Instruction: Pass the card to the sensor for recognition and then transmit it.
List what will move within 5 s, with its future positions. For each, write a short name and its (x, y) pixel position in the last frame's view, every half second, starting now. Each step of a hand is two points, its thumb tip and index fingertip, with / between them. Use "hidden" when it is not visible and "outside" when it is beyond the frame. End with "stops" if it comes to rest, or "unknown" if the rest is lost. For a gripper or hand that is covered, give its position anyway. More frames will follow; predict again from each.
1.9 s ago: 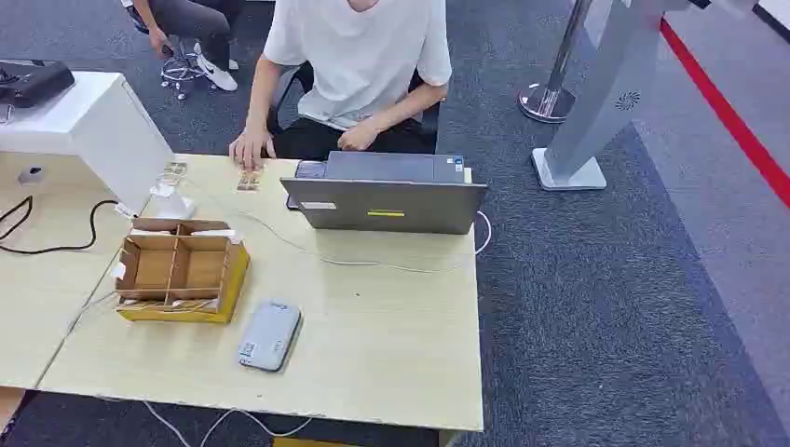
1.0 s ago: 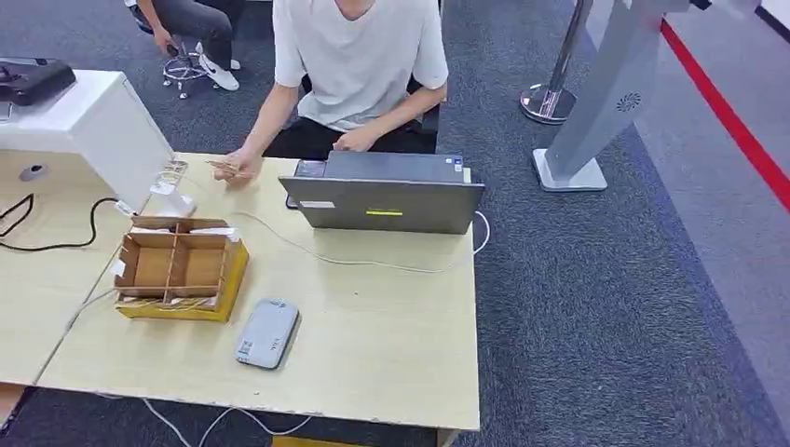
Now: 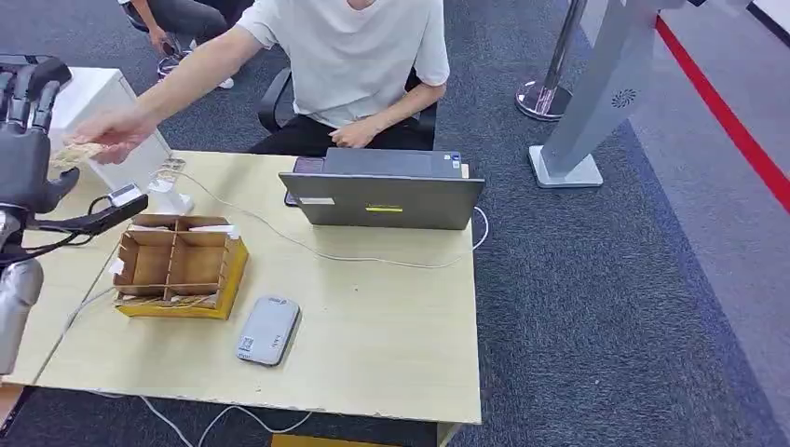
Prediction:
yellow patterned card: (74, 154) (95, 157) (124, 161) (211, 233) (248, 272) (269, 299) (251, 256) (159, 137) (170, 155) (257, 238) (310, 272)
robot hand: (77, 170)/(57, 81) (93, 165)/(88, 133) (133, 166)/(131, 149) (218, 238)/(220, 223) (250, 277)/(256, 261) (267, 304)/(276, 287) (252, 262)/(253, 243) (159, 147)/(157, 130) (158, 152)/(154, 127) (176, 178)/(165, 112) (199, 249)/(192, 174)
human hand on the left: (74, 141)/(70, 149) (94, 143)/(91, 152) (236, 155)/(244, 165) (280, 160)/(288, 168) (283, 160)/(291, 168) (284, 160)/(292, 168) (274, 158)/(282, 167) (215, 151)/(218, 165) (160, 139)/(162, 158) (205, 166)/(213, 180) (279, 220)/(286, 237)

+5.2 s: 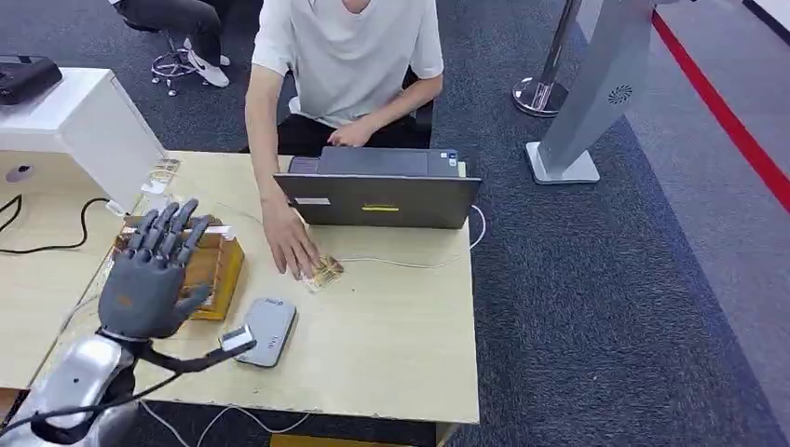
yellow patterned card: (322, 273) (260, 248) (238, 197) (218, 179) stops
orange-brown patterned card: hidden hidden hidden (186, 299) (186, 299) (186, 299) (186, 299) (186, 299) (186, 294) (190, 282) (189, 231)
robot hand: (210, 290)/(207, 219) (200, 372)/(219, 295) (202, 355)/(219, 282) (196, 310)/(196, 239) (198, 306)/(195, 235) (202, 312)/(201, 243) (194, 314)/(193, 243) (181, 314)/(178, 242) (179, 301)/(177, 277) (182, 288)/(182, 273) (181, 239)/(182, 227)
human hand on the left: (316, 249)/(321, 269) (279, 221)/(267, 243) (262, 176)/(247, 191) (266, 158)/(265, 170) (274, 157)/(279, 168) (281, 158)/(289, 168) (281, 157)/(292, 167) (280, 157)/(293, 167) (282, 155)/(295, 165) (281, 156)/(292, 167) (255, 160)/(264, 174)

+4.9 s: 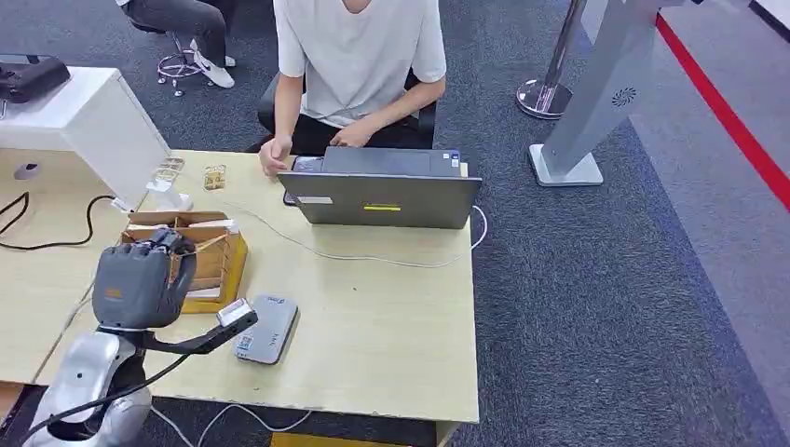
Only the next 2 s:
orange-brown patterned card: (202, 246) (153, 184) (163, 174) (222, 194) hidden
robot hand: (190, 256)/(191, 243) (157, 190)/(155, 175) (162, 191)/(156, 163) (164, 230)/(127, 156) outside
human hand on the left: (274, 156)/(284, 167) (191, 171)/(195, 195) (158, 167)/(152, 180) (211, 193)/(197, 223) (211, 212)/(207, 219)

